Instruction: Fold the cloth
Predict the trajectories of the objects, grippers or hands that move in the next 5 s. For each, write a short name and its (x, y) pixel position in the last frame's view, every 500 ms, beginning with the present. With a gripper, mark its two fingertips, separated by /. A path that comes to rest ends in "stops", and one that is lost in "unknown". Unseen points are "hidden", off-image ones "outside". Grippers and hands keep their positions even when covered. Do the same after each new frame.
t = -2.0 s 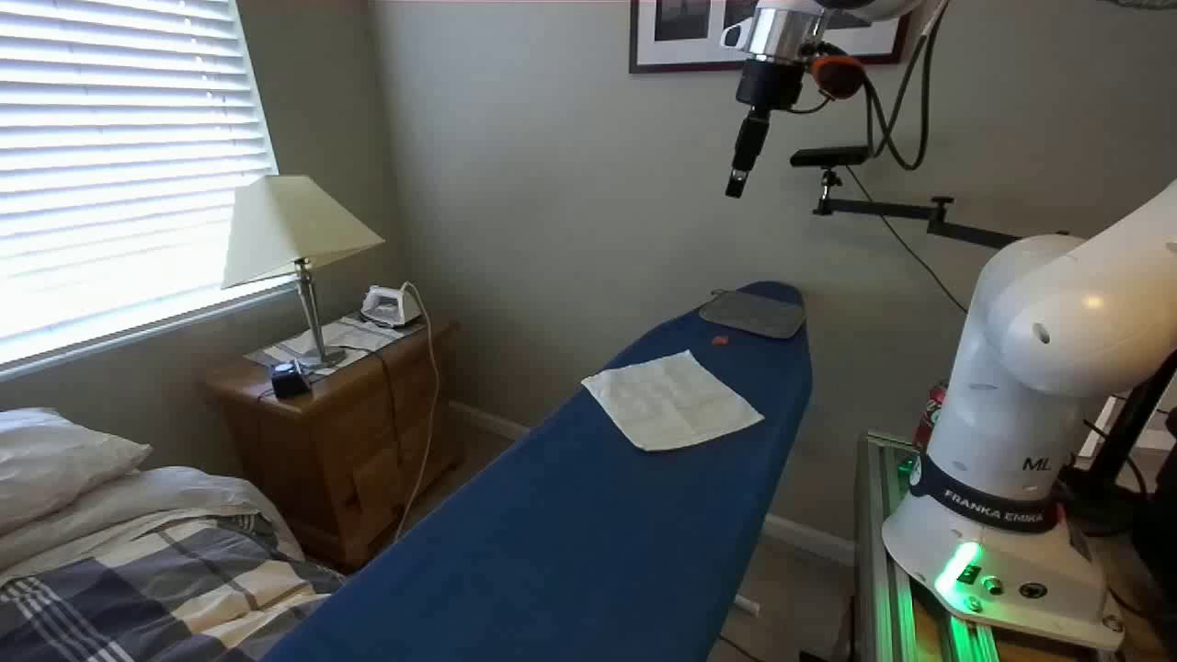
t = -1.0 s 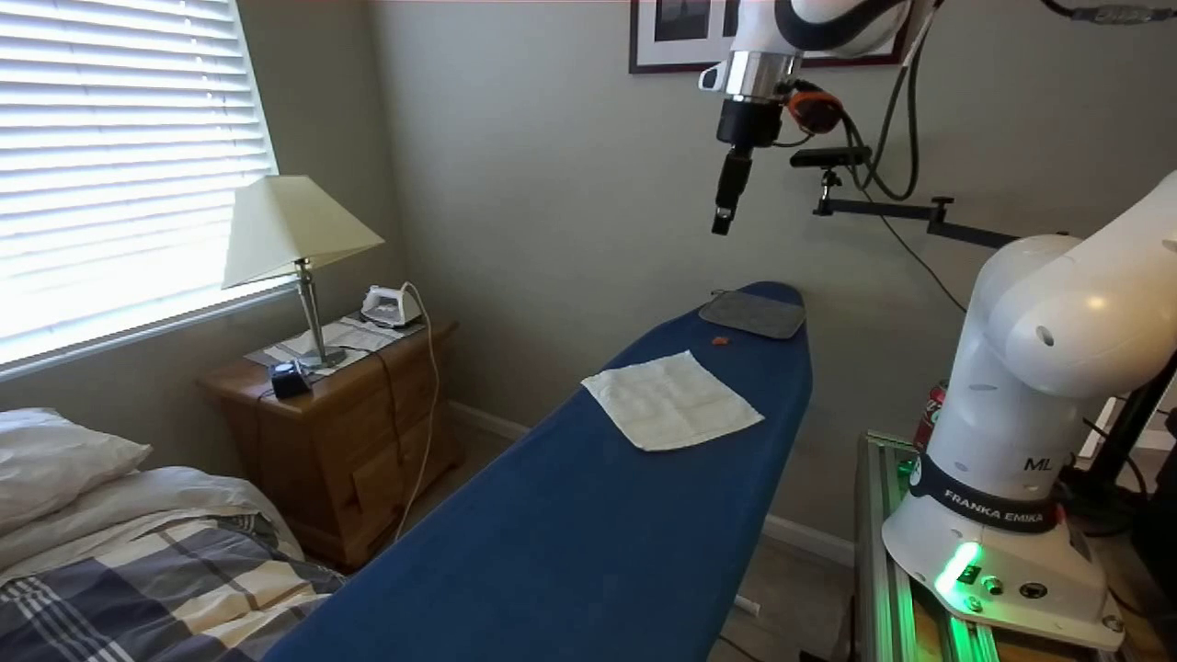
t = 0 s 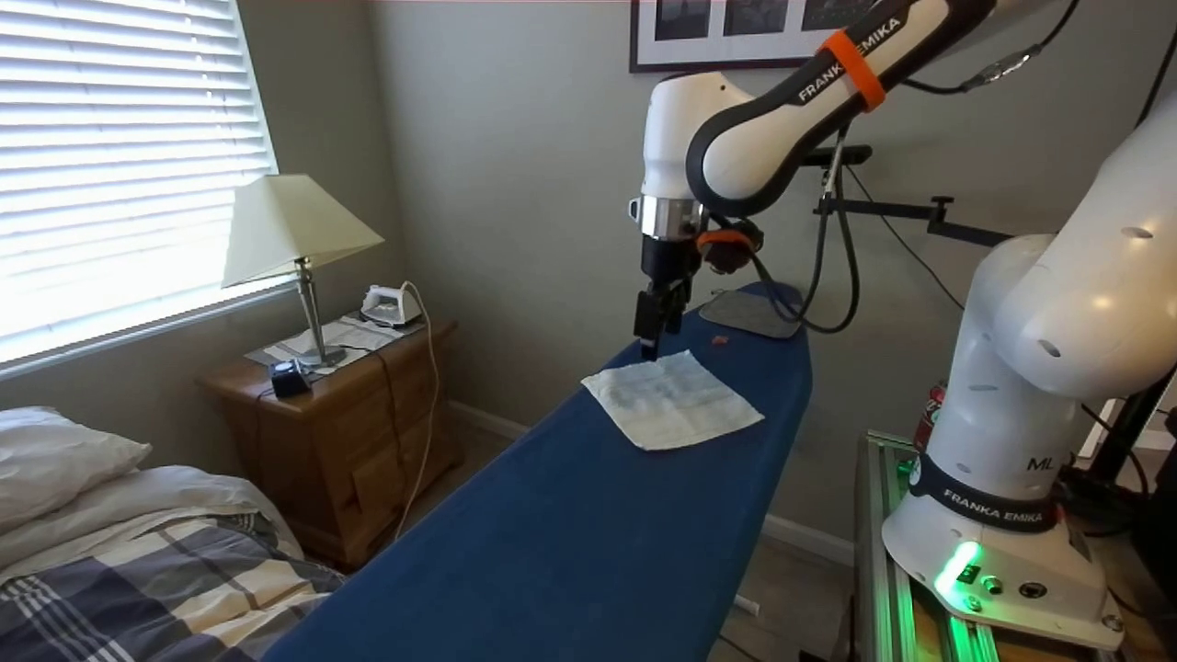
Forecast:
gripper: (671, 334)/(650, 358) (665, 369)/(641, 397) (658, 391)/(635, 422) (659, 406)/(638, 438) (661, 413)/(641, 446) (657, 425)/(645, 447) (660, 420)/(642, 454) (658, 436)/(649, 454) (653, 443)/(651, 446) (650, 421)/(649, 422) (658, 391)/(657, 392)

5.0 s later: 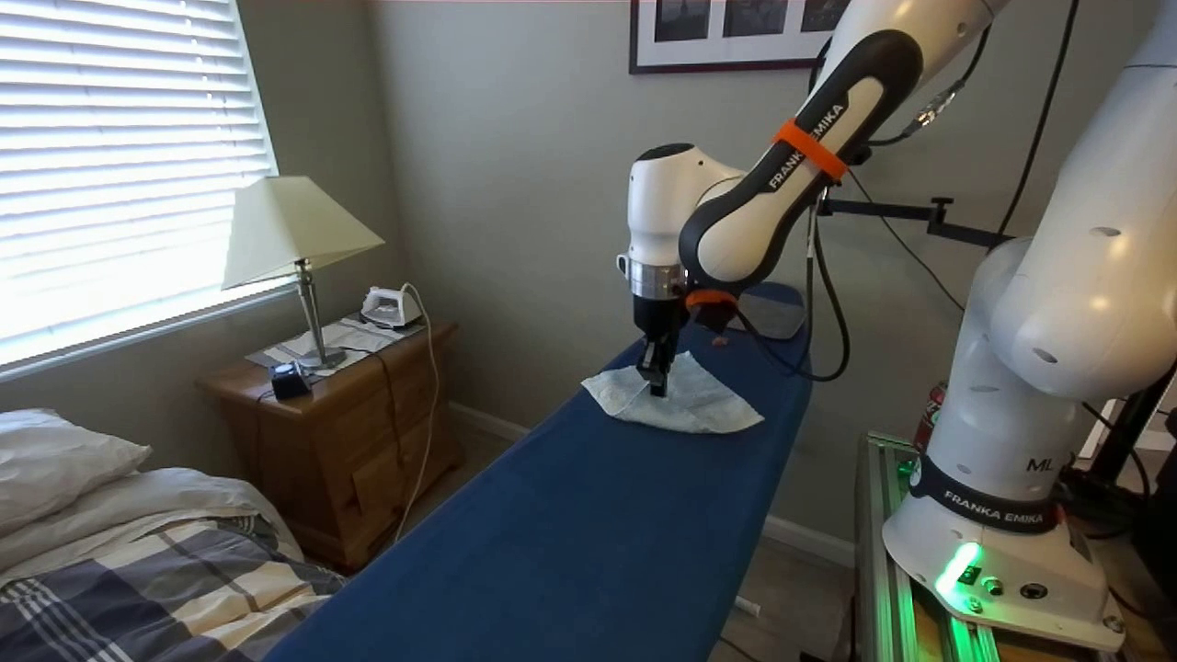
gripper: (658, 391)/(657, 392) (674, 370)/(674, 371) (687, 362)/(687, 363) (695, 357)/(694, 358) (686, 349)/(685, 350) (686, 351)/(685, 351) (684, 350)/(684, 351) (682, 352)/(682, 353) (684, 349)/(681, 354) (686, 337)/(675, 355) (670, 317)/(657, 341)

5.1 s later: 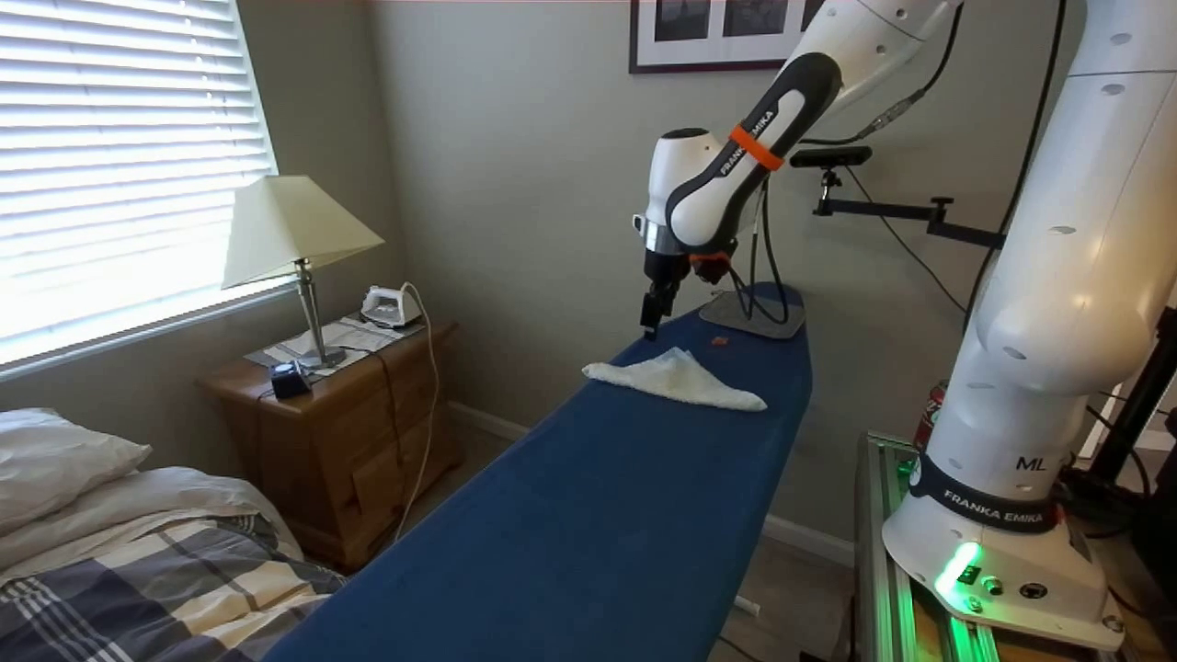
white cloth: (675, 381) (675, 381) (675, 381) (675, 381) (677, 381) (678, 380) (681, 379) (686, 380) (691, 381) (696, 381) (702, 382)
gripper: (666, 315)/(652, 339) (622, 319)/(606, 339) (604, 338)/(588, 357) (593, 359)/(583, 373) (588, 368)/(585, 372) (588, 369)/(588, 370) (595, 350)/(595, 351) (624, 345)/(624, 345) (662, 344)/(662, 345) (687, 347)/(687, 348) (707, 356)/(707, 357)

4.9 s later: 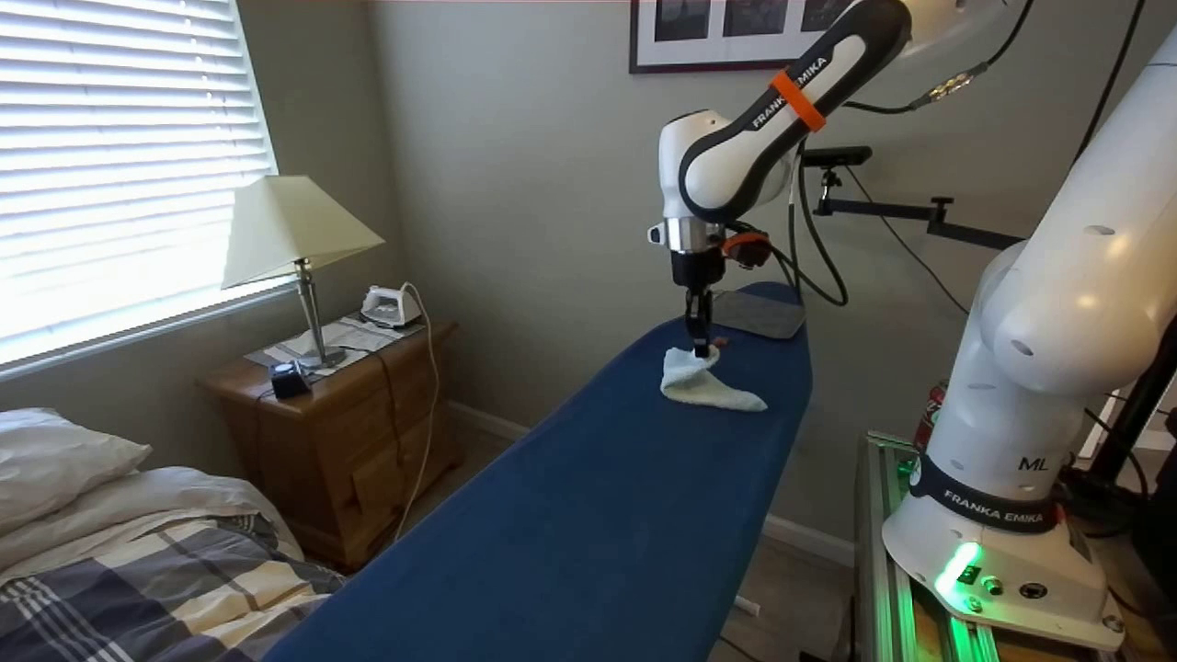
gripper: (703, 354)/(703, 354) (721, 360)/(721, 361) (740, 366)/(740, 367) (746, 368)/(746, 373) (742, 351)/(741, 369) (732, 296)/(729, 318) (727, 271)/(718, 292) (729, 286)/(726, 304) (732, 298)/(729, 316) (717, 316)/(714, 334) (704, 334)/(702, 349)

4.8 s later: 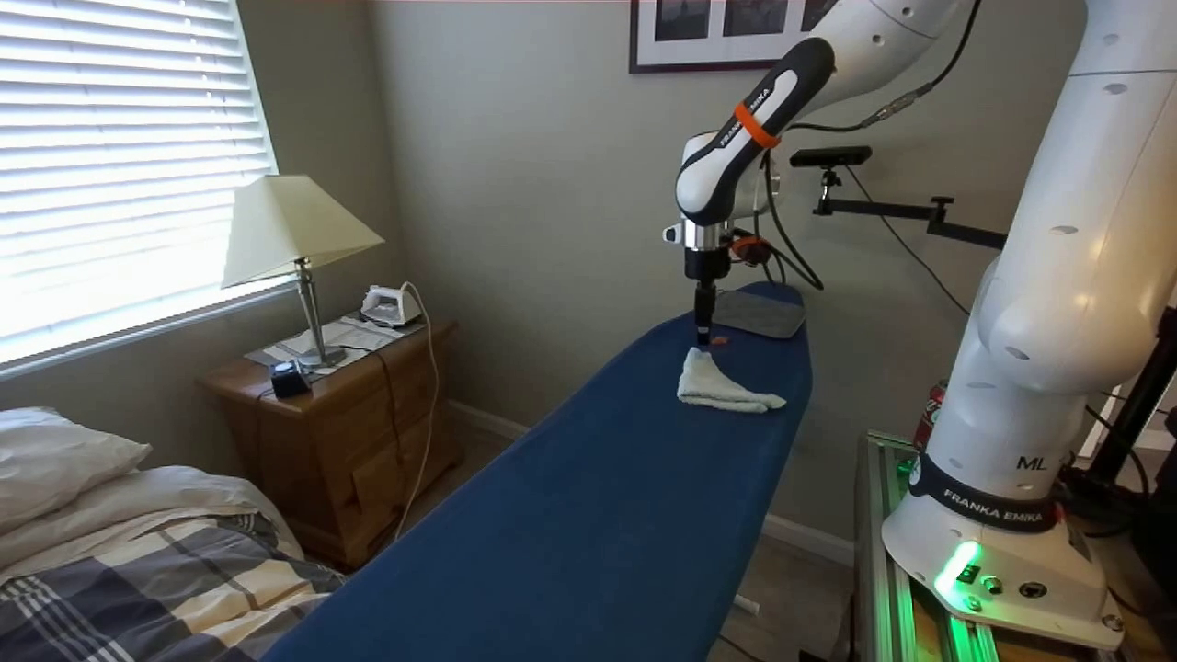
gripper: (708, 328)/(705, 344) (698, 342)/(699, 356) (690, 352)/(694, 365) (688, 359)/(689, 365) (684, 362)/(684, 362) (680, 355)/(680, 356) (694, 356)/(695, 357) (716, 357)/(716, 358) (732, 367)/(733, 368) (745, 374)/(746, 375) (752, 381)/(753, 382)

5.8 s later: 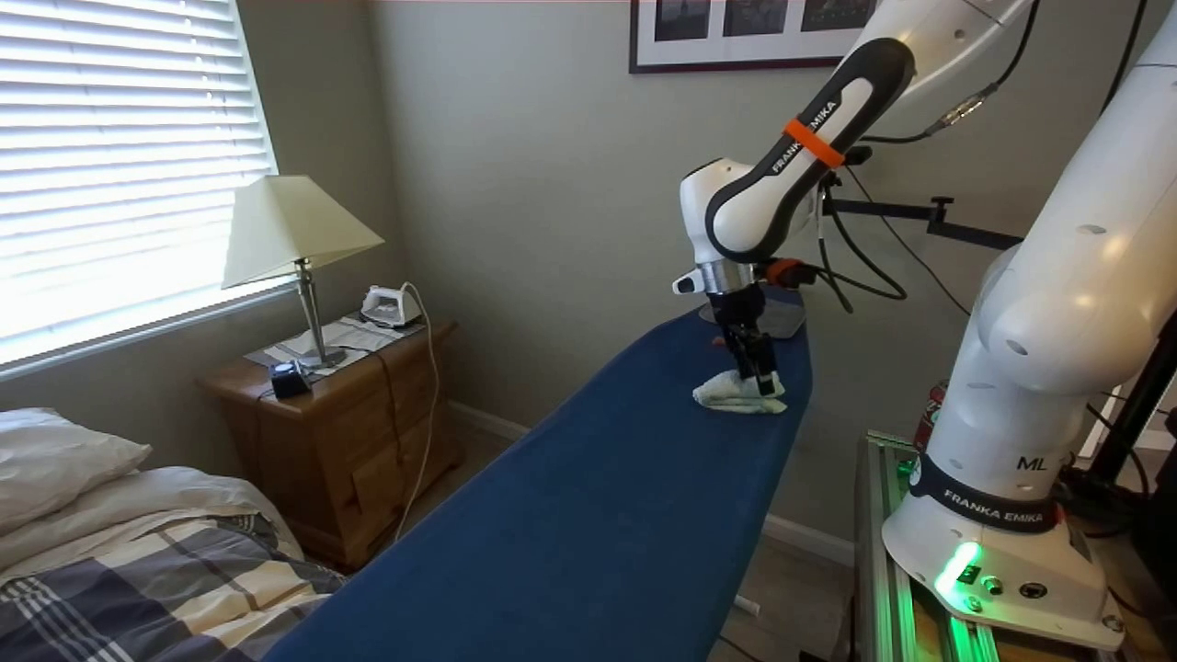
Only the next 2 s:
gripper: (748, 376)/(766, 391) (762, 383)/(783, 399) (762, 383)/(779, 400) (747, 356)/(761, 375) (728, 311)/(735, 332)

